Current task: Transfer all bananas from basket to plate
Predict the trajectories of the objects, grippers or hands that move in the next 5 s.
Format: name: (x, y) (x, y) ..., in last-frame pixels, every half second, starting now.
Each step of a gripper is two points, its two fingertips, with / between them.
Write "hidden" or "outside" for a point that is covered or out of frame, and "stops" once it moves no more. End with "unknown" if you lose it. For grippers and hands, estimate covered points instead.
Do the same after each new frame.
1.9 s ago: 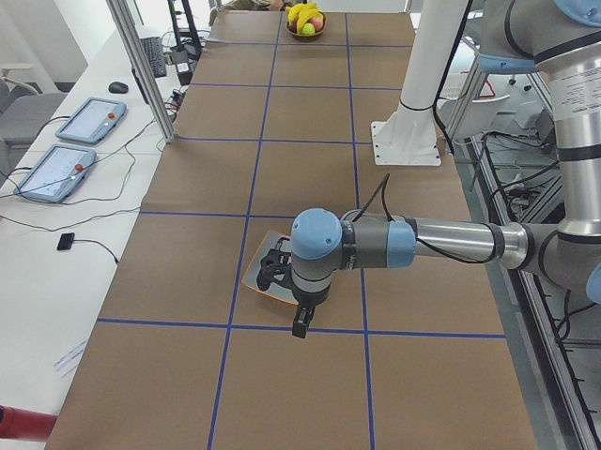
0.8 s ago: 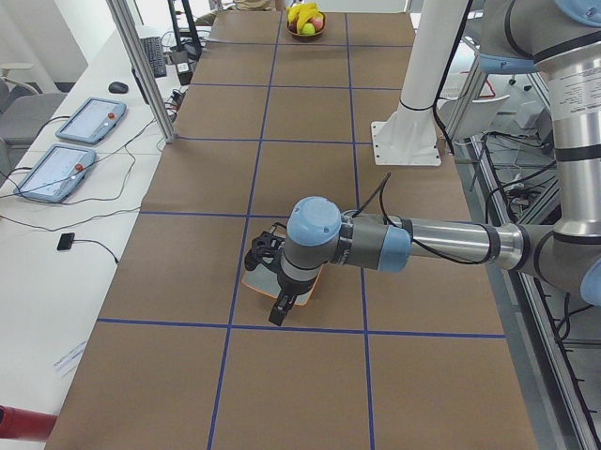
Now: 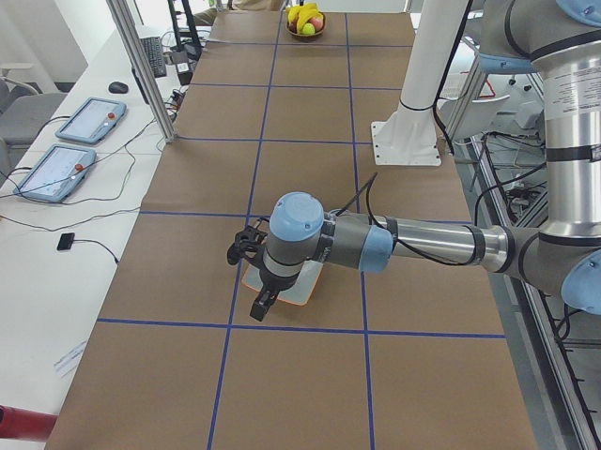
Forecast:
yellow banana 1: (305, 16) (304, 17) (303, 18) (303, 19) (302, 19) (298, 19) (291, 15) (284, 9) (276, 4) (274, 16) (272, 31)
robot's left gripper: (260, 315)/(279, 285) (260, 317)/(279, 287) (263, 320)/(282, 290) (263, 321)/(282, 290) (264, 321)/(282, 290) (264, 322)/(282, 291) (264, 322)/(282, 291) (264, 322)/(282, 291) (258, 315)/(278, 285) (244, 273)/(254, 240) (234, 215)/(244, 184)
robot's right gripper: (301, 5)/outside (307, 10)/(296, 4) (308, 16)/(298, 11) (309, 20)/(299, 16) (308, 22)/(300, 18) (303, 22)/(298, 20) (294, 20)/(289, 18) (286, 12)/(281, 9) (275, 5)/(272, 2) (268, 7)/(268, 5) (265, 18)/(266, 17)

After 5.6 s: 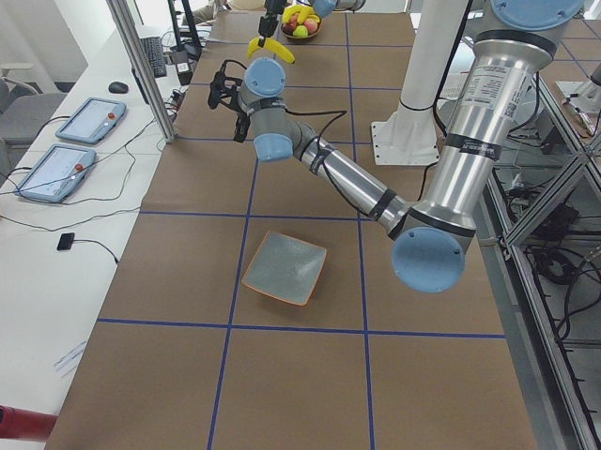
yellow banana 1: (270, 48) (275, 56) (279, 62) (281, 62) (283, 64) (285, 66) (287, 68) (286, 100) (284, 142) (283, 184) (283, 224)
robot's left gripper: (237, 136)/(245, 108) (270, 97)/(279, 72) (288, 88)/(299, 64) (304, 84)/(315, 59) (308, 82)/(318, 60) (313, 73)/(317, 64) (313, 75)/(318, 65) (315, 98)/(318, 88) (308, 139)/(312, 129) (308, 191)/(312, 181) (304, 234)/(309, 225)
robot's right gripper: (262, 47)/(265, 46) (266, 56)/(270, 58) (274, 62)/(277, 64) (282, 63)/(284, 66) (287, 63)/(289, 66) (287, 64)/(289, 66) (284, 53)/(287, 60) (275, 48)/(280, 53) (270, 51)/(274, 50) (270, 45)/(271, 38) (273, 31)/(270, 23)

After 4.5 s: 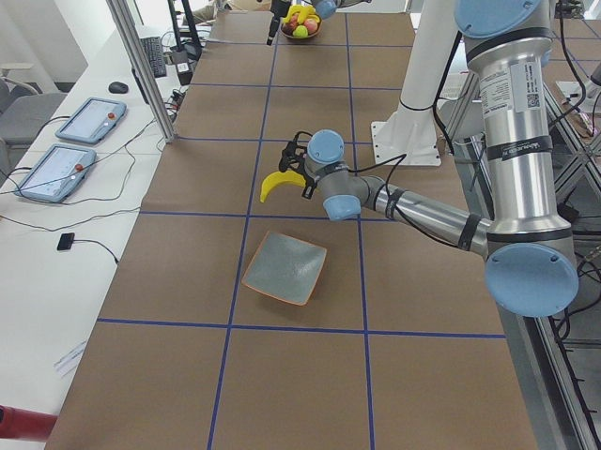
yellow banana 1: (283, 182) (283, 223) (284, 240) (285, 255) (286, 267) stops
yellow banana 2: (304, 12) (304, 12) (304, 12) (304, 12) (304, 13) (304, 14) (303, 16) (302, 15) (300, 14) (297, 12) (287, 10)
robot's left gripper: (308, 189)/(312, 179) (305, 232)/(309, 223) (300, 257)/(304, 248) (289, 264)/(303, 243) (270, 239)/(284, 215) (266, 234)/(281, 210) stops
robot's right gripper: (270, 45)/(271, 39) (273, 32)/(270, 23) (274, 20)/(269, 12) (276, 13)/(269, 5) (283, 10)/(275, 2) (302, 10)/(291, 4) (308, 11)/(295, 6) (308, 13)/(297, 10) (308, 14)/(300, 12) (301, 10)/(295, 8) outside

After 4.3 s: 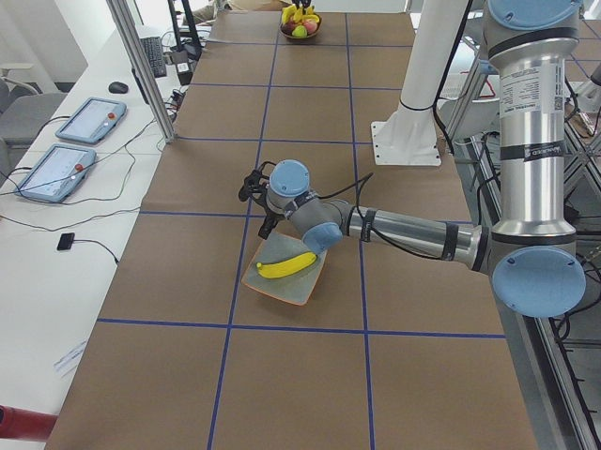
yellow banana 2: (300, 13) (290, 11) (281, 8) (272, 6) (275, 20) (277, 34) (280, 48) (288, 54) (295, 61) (302, 67) (303, 67)
robot's left gripper: (266, 232)/(281, 208) (266, 231)/(281, 206) (262, 224)/(277, 199) (254, 197)/(266, 172) (258, 150)/(268, 125) (279, 109)/(290, 86) (292, 94)/(304, 71) (304, 86)/(317, 64) (310, 82)/(323, 60) (312, 77)/(322, 56) (314, 71)/(320, 60)
robot's right gripper: (303, 13)/(298, 11) (292, 1)/outside outside (270, 6)/(268, 3) (267, 18)/(267, 16) (268, 34)/(269, 34) (280, 50)/(281, 51) (289, 63)/(291, 65) (298, 64)/(300, 66) (302, 66)/(303, 68) (303, 63)/(304, 66)

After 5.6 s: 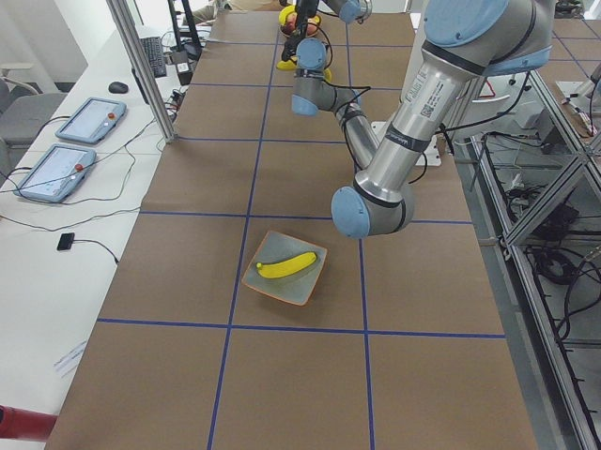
yellow banana 2: (303, 67) (297, 105) (291, 144) (286, 193) (280, 230) (277, 247) (279, 253) (280, 259) stops
robot's left gripper: (314, 74)/(320, 63) (315, 106)/(319, 95) (303, 156)/(306, 145) (296, 203)/(297, 191) (287, 241)/(288, 230) (283, 254)/(286, 241) (273, 241)/(280, 217) (267, 216)/(276, 192) (266, 213)/(275, 190) stops
robot's right gripper: (295, 45)/(297, 52) (280, 48)/(283, 51) (274, 48)/(277, 45) (278, 33)/(278, 26) (282, 15)/(279, 9) (281, 10)/(278, 4) (282, 7)/(279, 0) (284, 5)/outside (286, 2)/outside (291, 3)/outside (292, 4)/outside

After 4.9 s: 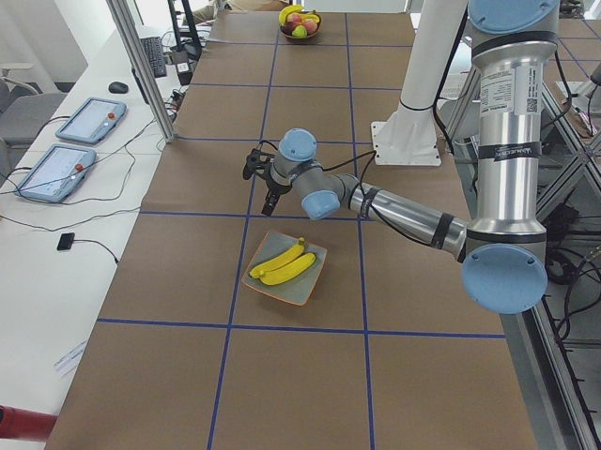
yellow banana 3: (289, 11) (288, 12) (288, 12) (286, 12) (283, 10) (277, 6) (271, 2) (265, 0) (260, 1) (258, 14) (259, 35)
robot's left gripper: (265, 210)/(275, 187) (266, 208)/(276, 184) (266, 208)/(276, 184) (266, 207)/(276, 184) (266, 208)/(276, 184) (266, 206)/(276, 182) (264, 187)/(273, 163) (276, 153)/(283, 129) (285, 129)/(292, 106) (293, 109)/(300, 85) (299, 96)/(305, 72)
robot's right gripper: (291, 4)/outside (294, 6)/(289, 1) (295, 9)/(290, 4) (293, 11)/(290, 7) (289, 8)/(286, 5) outside outside outside outside (258, 13)/(263, 14) (260, 39)/(265, 41)

